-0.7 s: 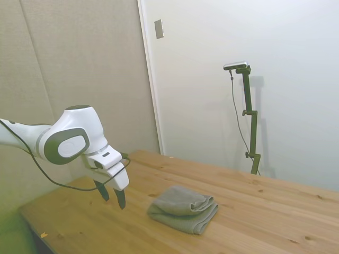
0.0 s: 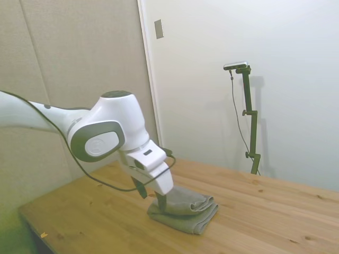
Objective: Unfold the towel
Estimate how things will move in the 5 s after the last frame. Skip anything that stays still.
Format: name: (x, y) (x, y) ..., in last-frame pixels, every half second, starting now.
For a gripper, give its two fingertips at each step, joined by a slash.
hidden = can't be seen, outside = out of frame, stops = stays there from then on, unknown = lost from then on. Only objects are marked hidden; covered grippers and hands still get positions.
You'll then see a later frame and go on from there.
grey towel: (183, 210) (183, 210) (183, 210) (183, 210) (183, 210) (183, 210) (183, 210) (183, 208) (176, 203) (171, 201) (170, 202)
gripper: (162, 208)/(145, 196) (200, 226)/(180, 206) (198, 222)/(178, 203) (208, 223)/(188, 205) (204, 220)/(185, 203) (202, 220)/(186, 206) (197, 215)/(191, 210) (188, 199)/(187, 199) (151, 177)/(151, 177) (138, 172)/(138, 172) (136, 177)/(136, 177)

